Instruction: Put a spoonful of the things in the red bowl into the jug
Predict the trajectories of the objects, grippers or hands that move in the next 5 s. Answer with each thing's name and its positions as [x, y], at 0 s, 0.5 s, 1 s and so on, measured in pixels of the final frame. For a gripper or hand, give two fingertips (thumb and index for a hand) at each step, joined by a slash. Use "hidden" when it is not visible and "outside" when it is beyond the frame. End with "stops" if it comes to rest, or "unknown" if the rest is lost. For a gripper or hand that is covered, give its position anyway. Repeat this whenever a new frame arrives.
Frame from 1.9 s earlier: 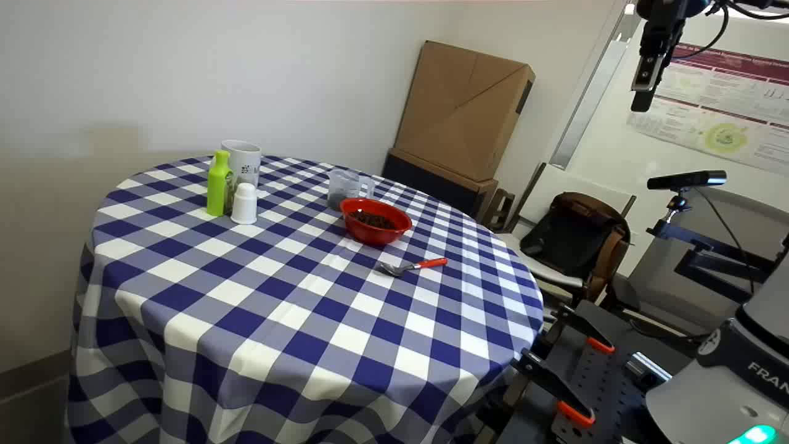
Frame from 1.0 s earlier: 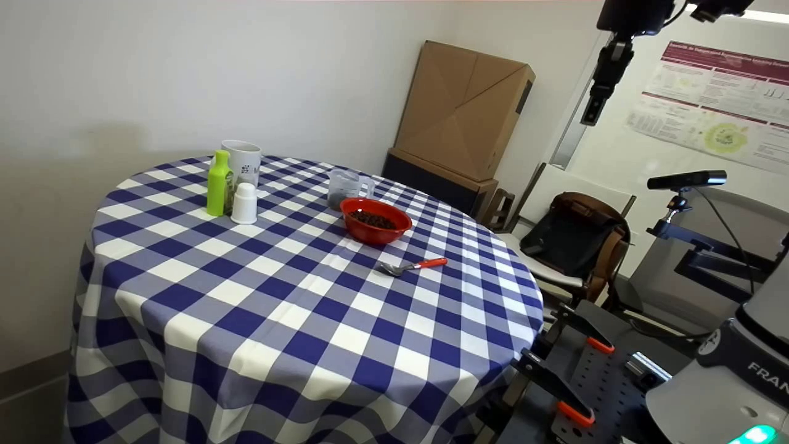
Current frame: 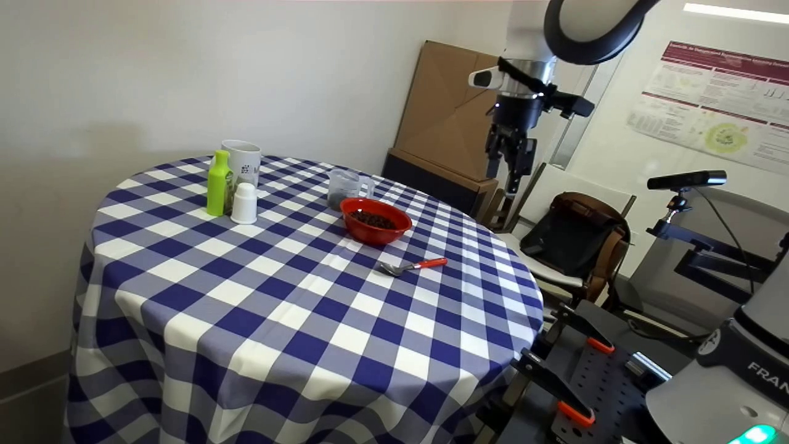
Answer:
metal spoon with red handle: [411, 266] [411, 266] [411, 266] [411, 266] [411, 268] [408, 260] [409, 260] [408, 240] [421, 200] [417, 186] [406, 188]
gripper: [490, 177]/[507, 194] [445, 198]/[461, 216] [437, 225]/[454, 244] [433, 240]/[451, 261] [432, 255]/[446, 272] [434, 260]/[439, 266] [435, 259]/[439, 264] [436, 244]/[440, 248] [454, 209]/[456, 213] [451, 171]/[452, 176] [441, 179]/[442, 186]

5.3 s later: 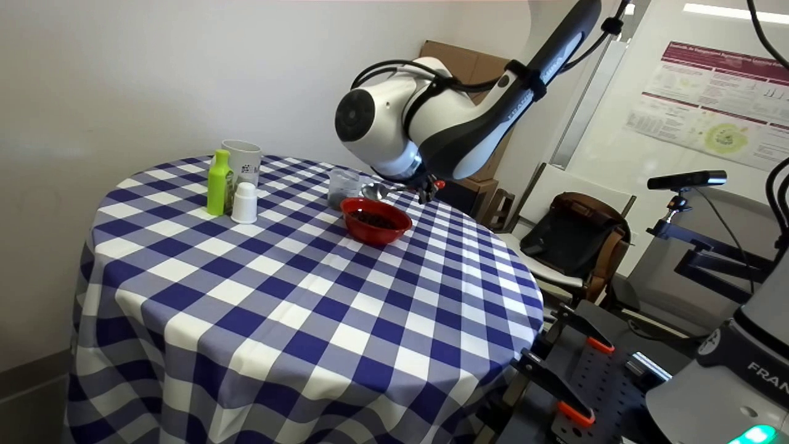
metal spoon with red handle: [401, 190] [395, 195] [396, 200] hidden hidden hidden [414, 221] [413, 223] [412, 227] [412, 232] [412, 234]
red bowl: [376, 222] [376, 222] [376, 222] [376, 222] [377, 222] [378, 222] [383, 223] [385, 224] [387, 225] [391, 228] [393, 229]
gripper: [431, 181]/[432, 188] [425, 183]/[426, 190] [422, 183]/[424, 190] [423, 189]/[425, 195] [421, 195]/[423, 202] [425, 200]/[428, 207] [438, 207]/[441, 213] [441, 209]/[443, 216] [440, 217]/[441, 224] [440, 227]/[441, 233] [441, 232]/[441, 237]

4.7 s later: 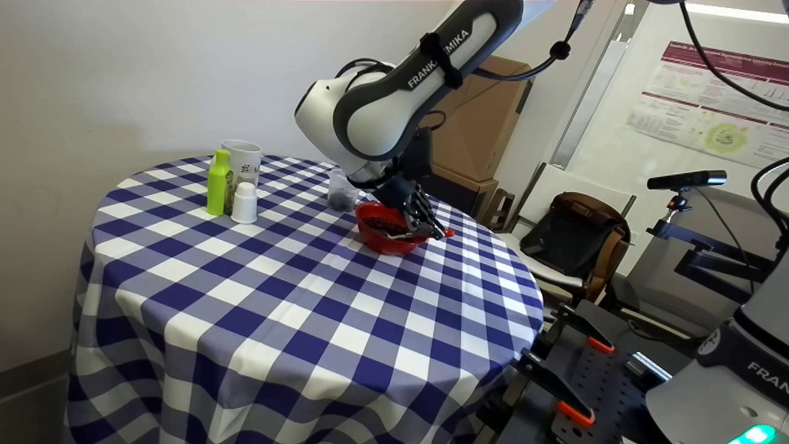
metal spoon with red handle: [412, 234] [411, 234] [405, 233] [402, 233] [403, 232] [405, 224] [406, 209] [407, 193] [401, 170] [393, 164] [387, 169]
human hand: outside outside outside outside outside outside outside outside [767, 221]/[751, 244] [726, 221]/[719, 241] [695, 220]/[685, 241]
gripper: [441, 230]/[441, 236] [441, 233]/[440, 238] [436, 232]/[434, 237] [432, 234]/[429, 238] [436, 235]/[433, 238] [438, 235]/[434, 237] [439, 220]/[435, 222] [441, 198]/[437, 199] [434, 175]/[430, 176] [423, 169]/[419, 170] [415, 173]/[410, 174]

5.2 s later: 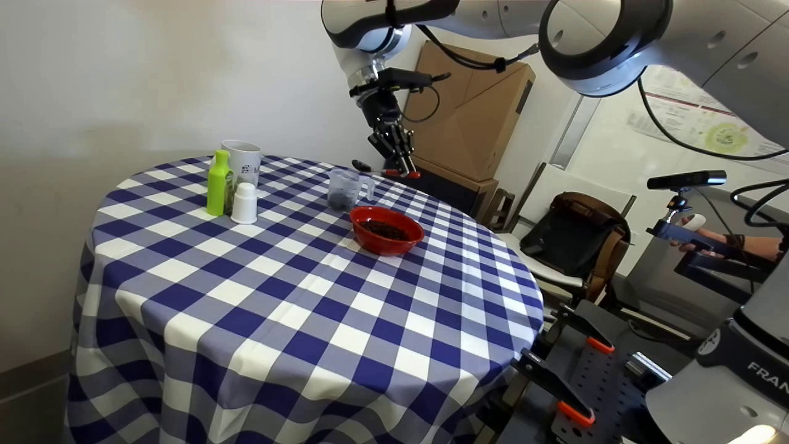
metal spoon with red handle: [385, 171] [387, 175] [385, 174] [378, 171] [373, 166] [368, 160] [374, 127] [378, 75] [368, 56] [374, 68] [387, 86]
human hand: [683, 220]/[672, 241] [666, 224]/[655, 242] [657, 228]/[647, 244] [656, 229]/[645, 247] [662, 224]/[652, 241] [682, 211]/[674, 223] [771, 183]/[762, 194] outside outside outside outside
gripper: [414, 175]/[409, 176] [415, 179]/[410, 180] [413, 179]/[408, 181] [406, 176]/[401, 179] [401, 174]/[396, 178] [397, 167]/[392, 171] [402, 136]/[397, 140] [411, 84]/[407, 86] [403, 69]/[402, 70] [411, 78]/[412, 78] [421, 90]/[421, 90]

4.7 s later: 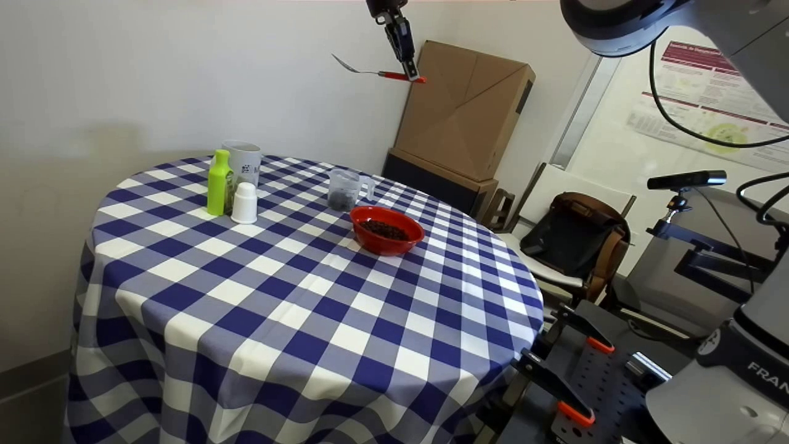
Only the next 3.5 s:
metal spoon with red handle: [378, 73] [395, 98] [423, 128] [444, 172] [457, 206] [455, 218] stops
gripper: [416, 80]/[417, 80] [428, 104]/[427, 105] [450, 135]/[447, 136] [469, 174]/[463, 175] [476, 221]/[471, 222] [474, 228]/[469, 229] [468, 225]/[450, 228] [446, 202]/[424, 202]

